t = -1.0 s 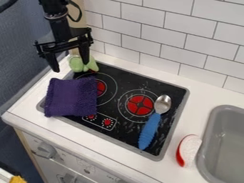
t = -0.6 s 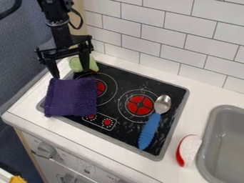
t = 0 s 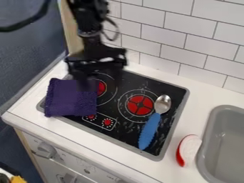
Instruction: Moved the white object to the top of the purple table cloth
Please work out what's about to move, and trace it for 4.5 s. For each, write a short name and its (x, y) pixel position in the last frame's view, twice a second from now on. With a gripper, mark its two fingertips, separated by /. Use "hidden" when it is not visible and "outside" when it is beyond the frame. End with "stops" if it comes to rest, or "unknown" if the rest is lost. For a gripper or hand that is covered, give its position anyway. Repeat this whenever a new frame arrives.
white and red toy sushi: (188, 151) (188, 151) (188, 151) (188, 151) (188, 151) (183, 146) (157, 120) (129, 96) (90, 82) (73, 89)
black robot gripper: (84, 91)/(118, 86) (122, 116)/(162, 120) (154, 139)/(190, 152) (161, 144)/(193, 157) (168, 150)/(196, 162) (169, 149)/(193, 159) (144, 122)/(169, 129) (117, 99)/(141, 102) (79, 91)/(101, 89) (64, 97)/(85, 96)

